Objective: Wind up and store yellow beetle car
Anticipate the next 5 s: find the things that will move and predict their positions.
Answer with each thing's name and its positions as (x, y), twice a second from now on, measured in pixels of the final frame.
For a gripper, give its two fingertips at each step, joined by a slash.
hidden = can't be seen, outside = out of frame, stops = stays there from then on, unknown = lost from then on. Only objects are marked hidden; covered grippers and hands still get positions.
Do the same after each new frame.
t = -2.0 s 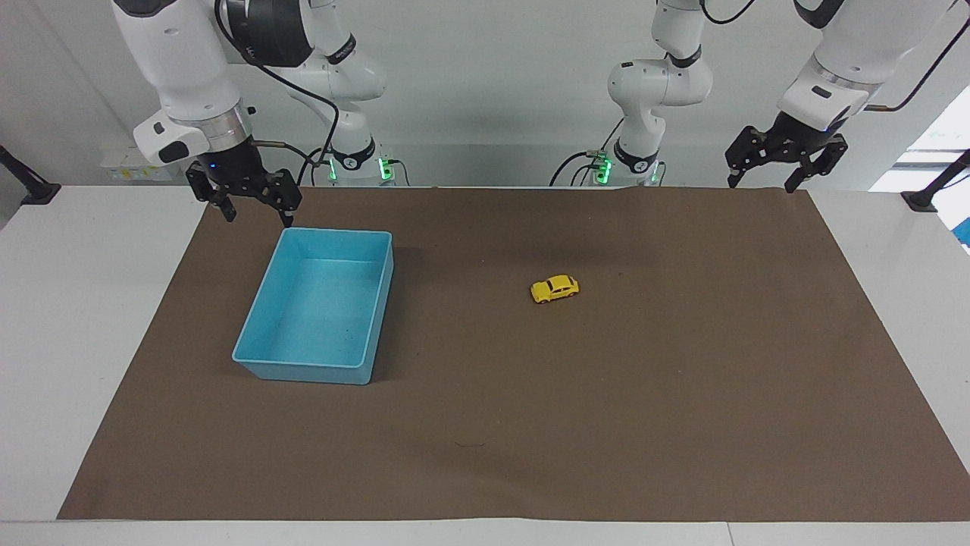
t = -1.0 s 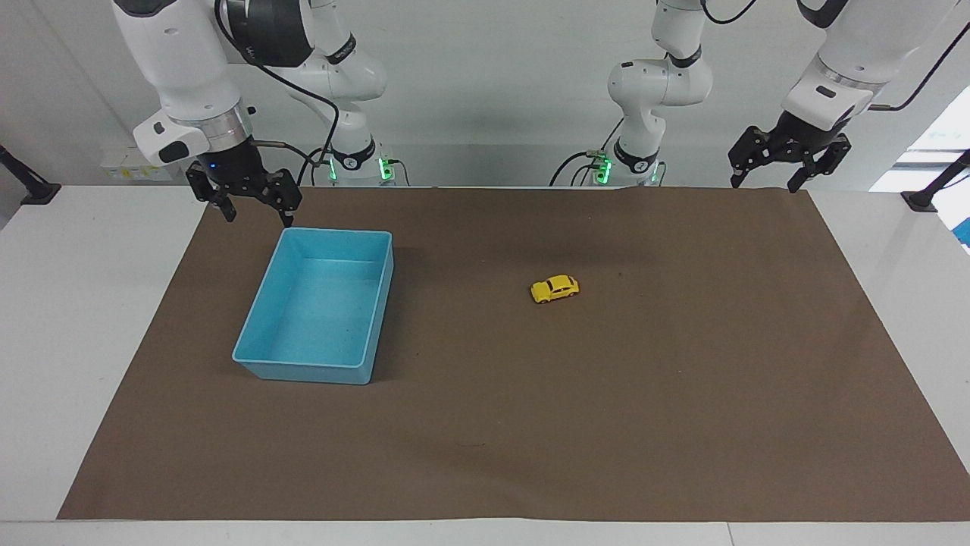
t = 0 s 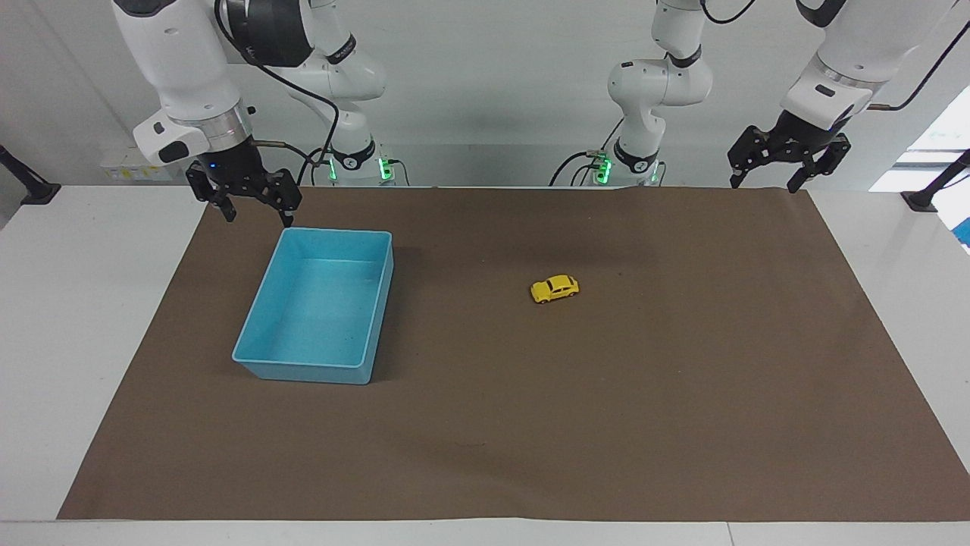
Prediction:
robot's left gripper: (736, 186)/(789, 189) (735, 186)/(788, 189) (735, 186)/(788, 189) (734, 186)/(787, 190) (733, 186)/(786, 189) (728, 190)/(777, 185) (728, 198)/(755, 174) (720, 213)/(719, 177) (657, 252)/(641, 215) (623, 277)/(599, 243) (568, 293)/(546, 263)

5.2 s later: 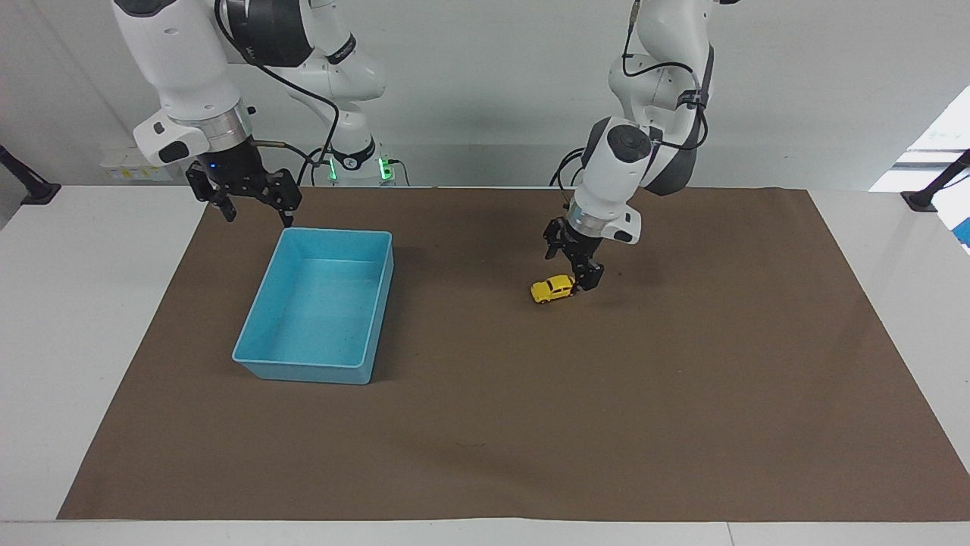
yellow beetle toy car: (555, 288) (555, 288) (555, 288) (555, 289) (555, 292) (572, 290) (597, 289) (612, 290) (600, 292) (558, 298) (423, 315)
robot's left gripper: (564, 293)/(543, 263) (571, 298)/(549, 269) (573, 303)/(551, 274) (561, 298)/(552, 285) (562, 298)/(553, 285) (589, 297)/(582, 283) (612, 297)/(603, 283) (620, 297)/(611, 283) (645, 309)/(624, 278) (653, 307)/(630, 273) (667, 308)/(641, 274)

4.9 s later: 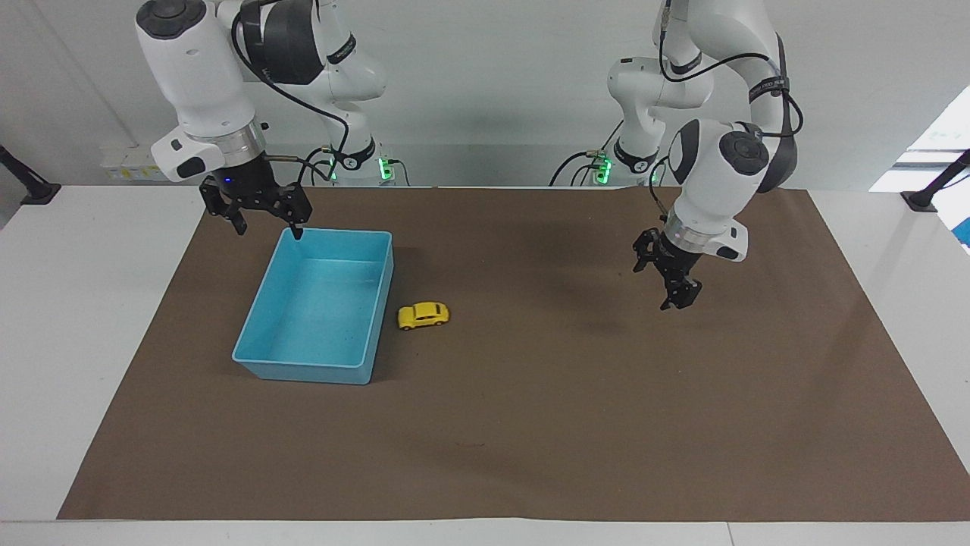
yellow beetle toy car: (423, 315) (417, 318) (415, 318) (415, 318) (415, 318) (415, 318) (415, 318) (415, 318) (416, 317) (413, 306) (392, 296)
robot's left gripper: (665, 308)/(639, 274) (685, 303)/(658, 267) (703, 289)/(683, 251) (703, 271)/(706, 237) (698, 255)/(725, 234) (715, 247)/(759, 239) (718, 225)/(768, 225) (718, 220)/(769, 221) (731, 208)/(783, 209) (739, 184)/(793, 186) (738, 183)/(792, 185)
robot's right gripper: (244, 230)/(296, 235) (264, 239)/(314, 240) (300, 253)/(346, 258) (348, 259)/(382, 280) (357, 256)/(384, 284) (368, 260)/(384, 293) (401, 278)/(408, 313) (416, 293)/(420, 326) (418, 305)/(420, 324) (418, 297)/(420, 314) (395, 285)/(400, 302)

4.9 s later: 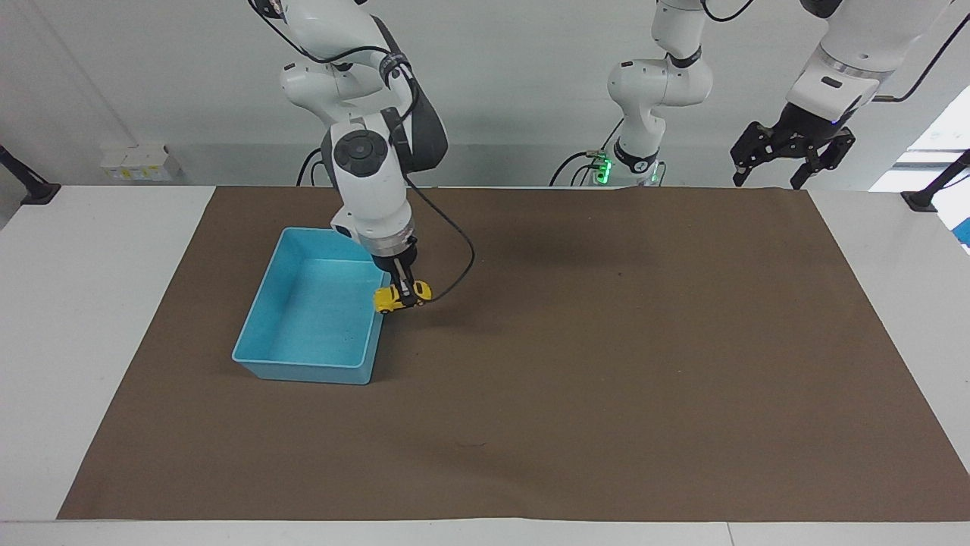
yellow beetle toy car: (402, 296) (364, 296) (361, 294) (325, 284) (326, 288) (330, 293) stops
robot's right gripper: (406, 285)/(411, 302) (365, 283)/(374, 299) (334, 274)/(351, 283) (316, 272)/(336, 273) (317, 277)/(337, 276) (322, 284)/(341, 283) (311, 288)/(344, 286) (266, 278)/(311, 277) (242, 263)/(291, 267) (240, 228)/(293, 231) (234, 196)/(289, 199)

